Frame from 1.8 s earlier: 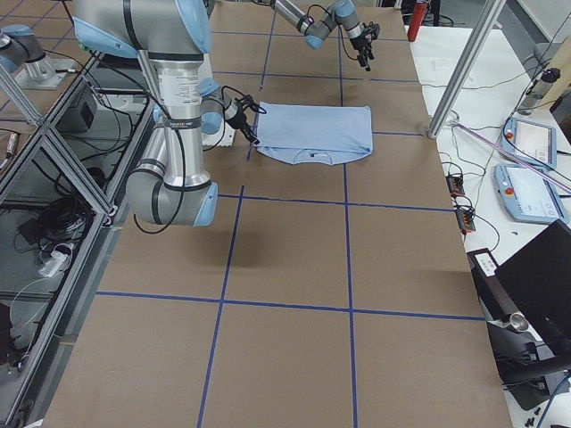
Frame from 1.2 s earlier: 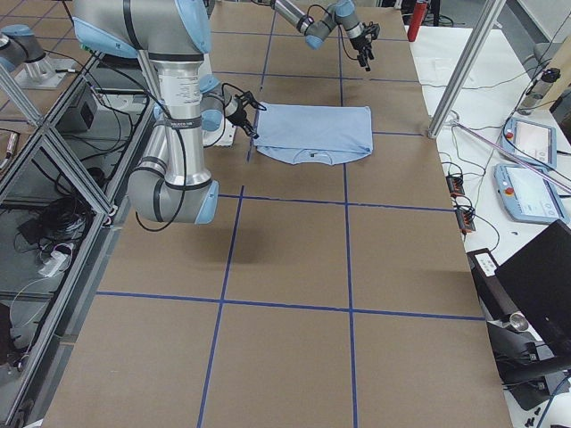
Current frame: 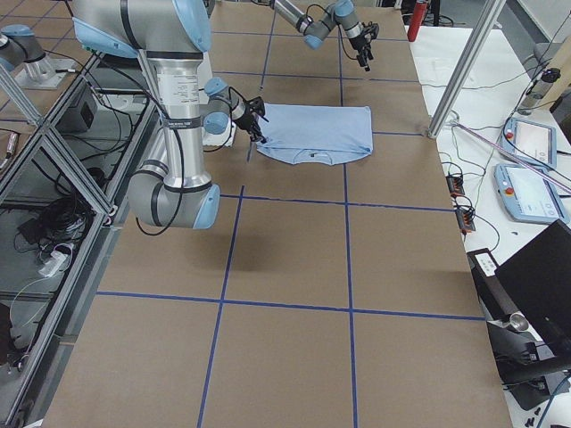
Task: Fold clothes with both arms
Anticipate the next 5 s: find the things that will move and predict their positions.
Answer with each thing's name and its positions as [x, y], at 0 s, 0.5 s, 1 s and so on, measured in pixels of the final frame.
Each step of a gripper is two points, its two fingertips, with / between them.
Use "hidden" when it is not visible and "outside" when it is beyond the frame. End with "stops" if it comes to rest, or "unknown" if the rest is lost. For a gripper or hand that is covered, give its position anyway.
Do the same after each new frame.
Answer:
robot's left gripper: [371, 61]/[367, 72] [370, 62]/[367, 72] [370, 62]/[366, 73] [369, 63]/[366, 74] [359, 67]/[357, 74] [316, 75]/[315, 80] [280, 93]/[282, 99] [267, 103]/[268, 107] [261, 106]/[262, 109] stops
robot's right gripper: [265, 142]/[265, 142] [260, 152]/[260, 152] [255, 152]/[255, 152] [256, 147]/[254, 154] [268, 126]/[263, 145] [282, 123]/[276, 142] [292, 128]/[285, 148] [293, 131]/[286, 151] stops

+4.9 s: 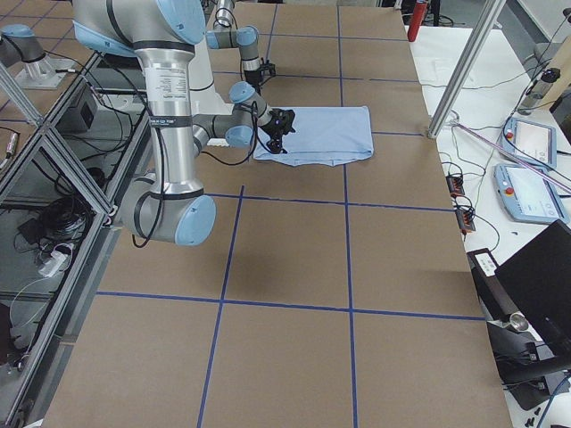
robot's right gripper: [293, 133]/[286, 152] [293, 133]/[286, 153] [293, 133]/[286, 153] [293, 134]/[286, 153] [293, 131]/[284, 150] [285, 122]/[275, 139] [273, 129]/[260, 143] [269, 135]/[256, 146] [270, 138]/[256, 148] stops

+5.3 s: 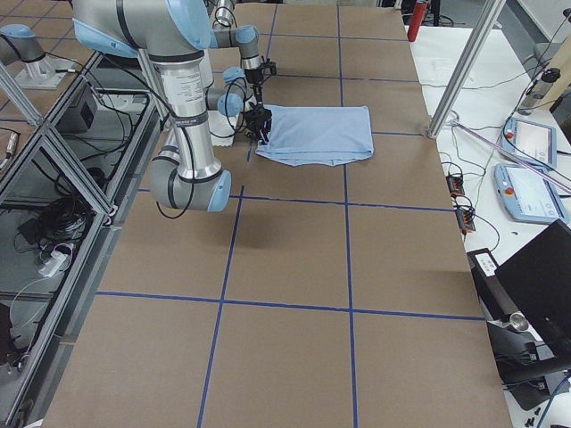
light blue shirt: [314, 135] [314, 134] [312, 132] [297, 128] [282, 124] [287, 126] [294, 129] [301, 131] [303, 134] stops
robot's left gripper: [261, 109]/[261, 110] [261, 109]/[261, 109] [260, 100]/[260, 100] [252, 76]/[252, 76] [257, 69]/[257, 69] [281, 76]/[281, 76] [307, 85]/[307, 85] [322, 100]/[322, 101] [324, 105]/[324, 106] [328, 105]/[328, 105] [333, 97]/[332, 103]
robot's right gripper: [268, 142]/[263, 146] [270, 142]/[270, 142] [271, 130]/[271, 130] [257, 110]/[256, 111] [256, 108]/[255, 108] [273, 115]/[273, 116] [294, 122]/[293, 122] [313, 132]/[312, 132] [326, 139]/[325, 140] [329, 141]/[329, 142] [333, 130]/[326, 140]

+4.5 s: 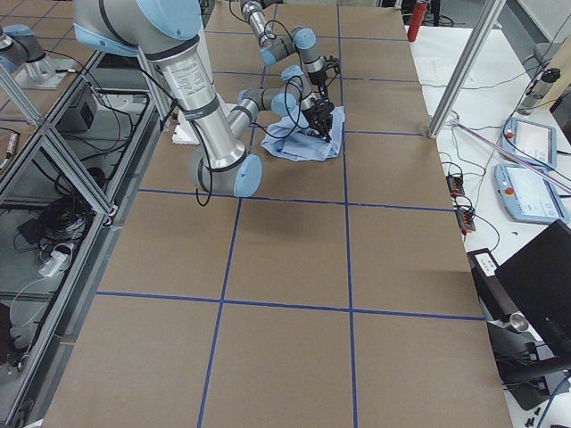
robot's left gripper: [328, 105]/[328, 105] [334, 96]/[333, 102] [336, 87]/[333, 96] [313, 98]/[311, 106] [286, 114]/[287, 119] [275, 119]/[275, 124] [272, 121]/[272, 125] [271, 123]/[272, 127] stops
robot's right gripper: [330, 141]/[329, 142] [333, 130]/[326, 139] [317, 118]/[310, 132] [319, 121]/[316, 135] [328, 124]/[327, 140] stops

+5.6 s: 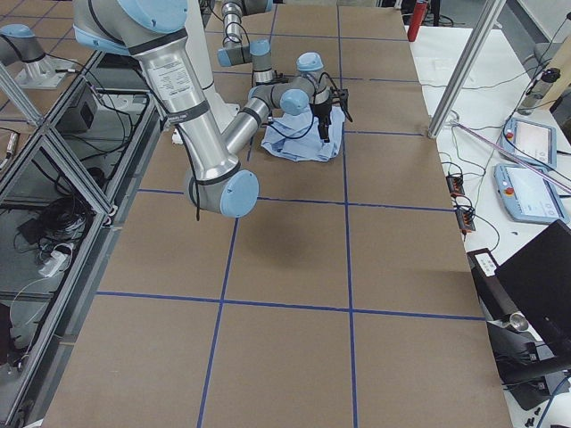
light blue shirt: [305, 134] [307, 134] [310, 134] [313, 134] [316, 135] [317, 135] [317, 135] [317, 135] [318, 134] [321, 133] [324, 131]
robot's left gripper: [271, 124]/[271, 125] [282, 119]/[282, 119] [306, 121]/[306, 121] [332, 132]/[332, 132] [341, 135]/[341, 136] [343, 122]/[345, 130] [341, 109]/[341, 118] [335, 108]/[334, 115] [321, 117]/[320, 122] [322, 119]/[322, 119] [340, 108]/[340, 108]

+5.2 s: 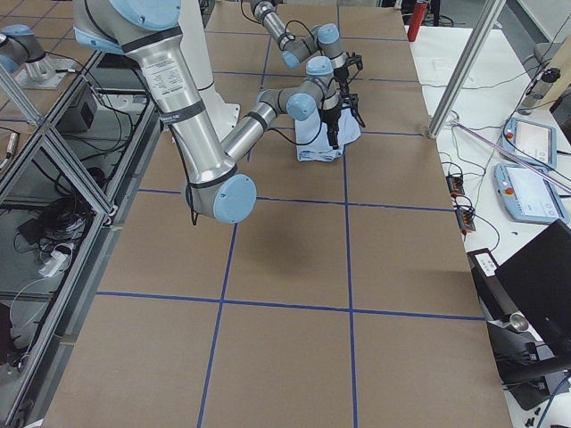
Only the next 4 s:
robot's left gripper: [348, 104]/[348, 104] [353, 102]/[353, 106] [344, 81]/[342, 91] [341, 33]/[334, 44] outside/[338, 3] outside outside outside outside/[309, 1]
robot's right gripper: [336, 132]/[336, 149] [336, 132]/[336, 149] [342, 134]/[342, 152] [356, 160]/[362, 179] [349, 211]/[361, 237] [302, 257]/[305, 289] [286, 266]/[287, 299] stops

